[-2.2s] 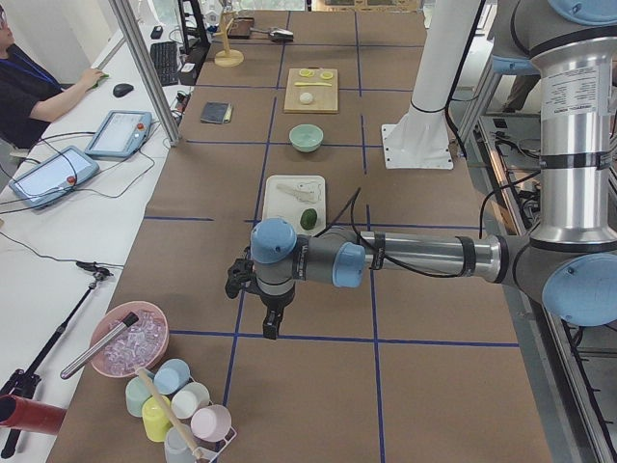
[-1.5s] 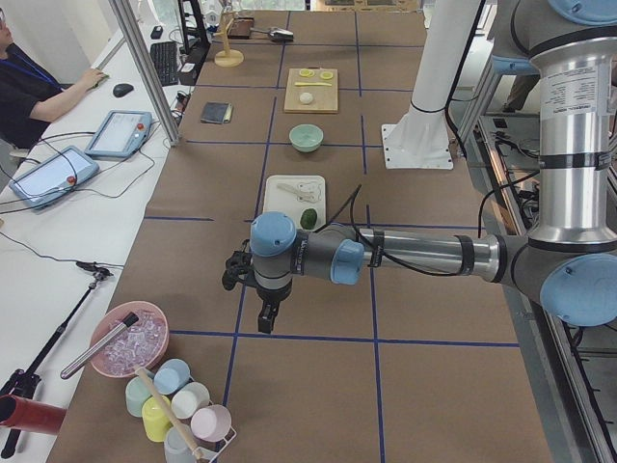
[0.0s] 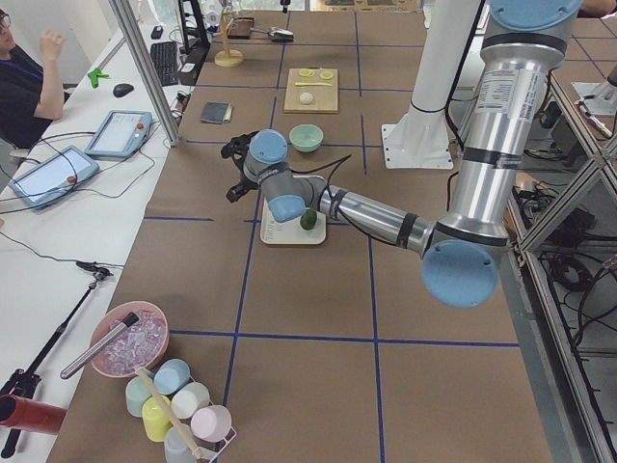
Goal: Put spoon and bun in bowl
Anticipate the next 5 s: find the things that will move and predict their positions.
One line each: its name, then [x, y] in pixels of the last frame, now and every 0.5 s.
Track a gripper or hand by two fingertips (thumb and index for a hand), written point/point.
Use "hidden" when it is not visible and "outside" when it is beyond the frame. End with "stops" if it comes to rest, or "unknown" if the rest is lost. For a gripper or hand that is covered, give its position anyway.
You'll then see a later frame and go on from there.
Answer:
white spoon: hidden [297, 192] [297, 192] [297, 192] [296, 191] [293, 183] [293, 170] [295, 155] [296, 141] hidden hidden
person's left hand: [44, 37]/[51, 30] [18, 42]/[25, 38] [17, 43]/[24, 38] [11, 45]/[16, 37] [5, 46]/[8, 36] [2, 46]/[4, 34] [1, 46]/[3, 34] [1, 46]/[3, 34] [1, 46]/[3, 35] [3, 44]/[2, 31] [5, 43]/[2, 28]
robot's left gripper: [236, 199]/[258, 184] [261, 190]/[277, 175] [284, 193]/[296, 177] [289, 194]/[298, 182] [289, 195]/[295, 186] [290, 189]/[291, 188] [282, 162]/[282, 161] [287, 136]/[287, 135] [294, 138]/[293, 136] [286, 150]/[290, 134] [242, 180]/[260, 167]
robot's right gripper: [285, 15]/[282, 7] [287, 19]/[284, 11] [288, 19]/[285, 12] [288, 19]/[285, 12] [288, 19]/[285, 12] [288, 20]/[285, 12] [288, 20]/[285, 12] [288, 20]/[285, 12] [288, 20]/[285, 13] [288, 24]/[283, 17] [286, 46]/[282, 40]

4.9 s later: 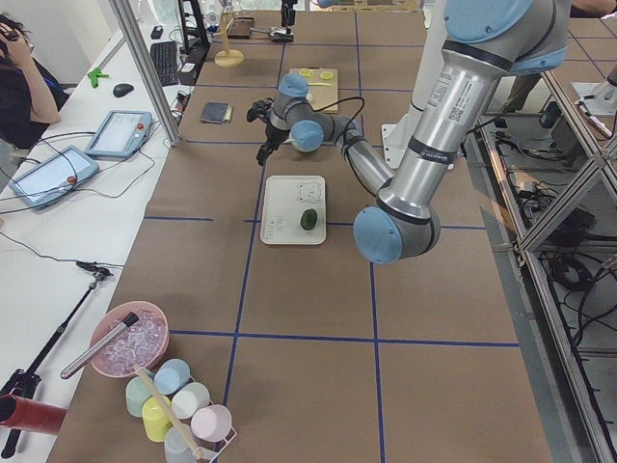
round white bun: hidden hidden [306, 97] [306, 97] [306, 97] [305, 99] [305, 102] [304, 106] [304, 114] [305, 129] [308, 136]
person's left hand: [5, 42]/[2, 28] [4, 44]/[2, 28] [3, 46]/[2, 29] [4, 51]/[1, 40] [5, 57]/[1, 51] [6, 61]/[0, 60] stops
robot's left gripper: [255, 169]/[270, 155] [218, 225]/[238, 207] [218, 319]/[239, 289] [250, 361]/[267, 326] [251, 361]/[268, 326] [250, 360]/[268, 325] [250, 359]/[267, 325] stops
robot's right gripper: [287, 39]/[283, 32] [288, 63]/[285, 57] [295, 77]/[293, 68] [303, 86]/[300, 75] [308, 98]/[304, 86] [307, 102]/[304, 91] [304, 100]/[303, 95] [302, 102]/[302, 101] [302, 111]/[302, 110] [299, 131]/[299, 130] [301, 130]/[302, 123]

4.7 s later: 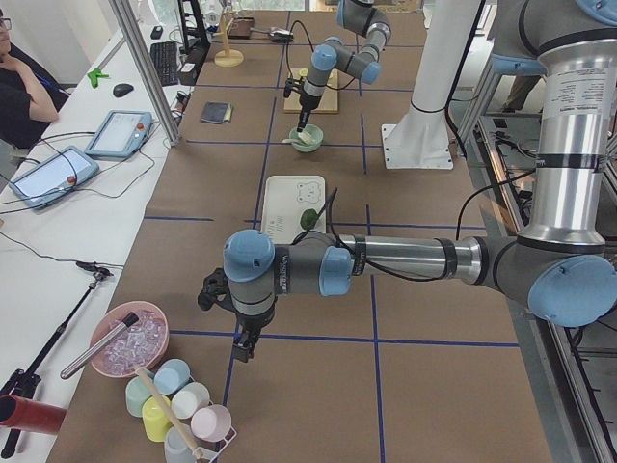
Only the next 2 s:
robot's right gripper: [300, 132]/[300, 131] [300, 123]/[302, 112] [282, 87]/[281, 75] [276, 37]/[270, 27] [291, 8]/outside

